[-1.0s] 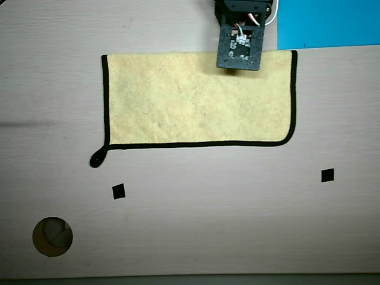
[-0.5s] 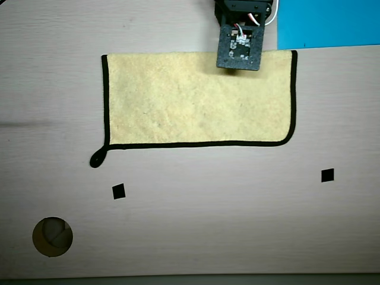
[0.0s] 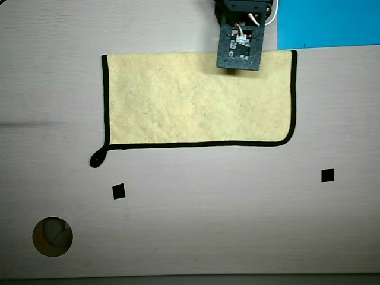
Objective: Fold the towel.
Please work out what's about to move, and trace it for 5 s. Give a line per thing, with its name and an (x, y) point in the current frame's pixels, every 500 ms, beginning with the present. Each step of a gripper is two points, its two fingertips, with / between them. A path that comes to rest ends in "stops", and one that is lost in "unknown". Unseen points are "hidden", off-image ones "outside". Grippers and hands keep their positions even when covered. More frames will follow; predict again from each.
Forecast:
yellow towel with black trim: (199, 99) (199, 99) (199, 99) (199, 99) (199, 99) (199, 99) (199, 99) (199, 99) (199, 100) (199, 100) (192, 98)
gripper: (229, 34)/(231, 34) (229, 34)/(231, 34) (229, 34)/(231, 34) (230, 35)/(231, 35) (174, 33)/(174, 36) (145, 42)/(133, 58) (130, 48)/(116, 65) (138, 57)/(126, 76) (132, 67)/(131, 69) (131, 67)/(131, 67) (119, 71)/(119, 71)

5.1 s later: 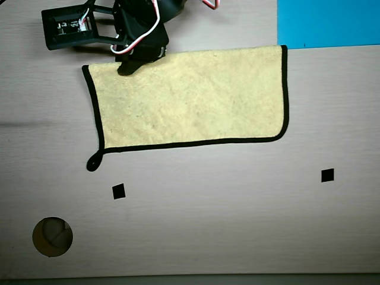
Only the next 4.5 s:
yellow towel with black trim: (190, 98) (193, 99) (203, 100) (223, 101) (230, 98) (237, 96) (241, 94) (246, 92) stops
gripper: (118, 71)/(118, 71) (130, 79)/(130, 79) (156, 91)/(156, 91) (208, 90)/(208, 90) (226, 77)/(226, 77) (240, 71)/(240, 71) (253, 70)/(253, 70) (254, 66)/(254, 66) (250, 56)/(269, 57) (252, 41)/(277, 47)

